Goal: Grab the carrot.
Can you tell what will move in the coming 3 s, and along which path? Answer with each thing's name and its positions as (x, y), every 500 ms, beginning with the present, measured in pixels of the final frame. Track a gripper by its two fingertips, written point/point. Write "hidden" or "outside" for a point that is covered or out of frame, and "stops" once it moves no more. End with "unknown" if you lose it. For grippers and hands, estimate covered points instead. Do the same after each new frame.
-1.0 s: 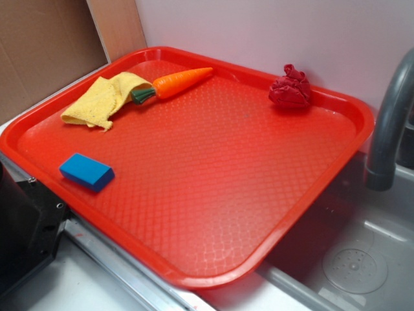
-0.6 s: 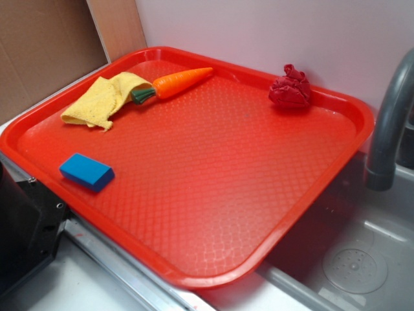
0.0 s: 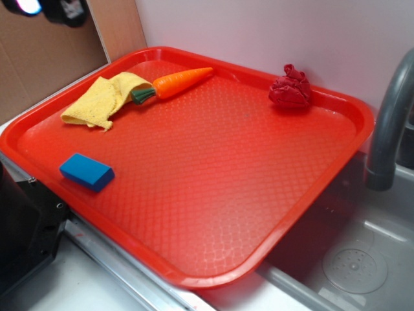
orange toy carrot: (172, 84) (172, 84) (172, 84) (175, 82) (176, 85) (171, 85) (163, 67)
robot's right gripper: (42, 16)/(77, 25) (109, 42)/(143, 53) (142, 70)/(172, 84) (161, 84)/(189, 101) (173, 93)/(192, 106) (170, 99)/(187, 111) (137, 68)/(155, 78)

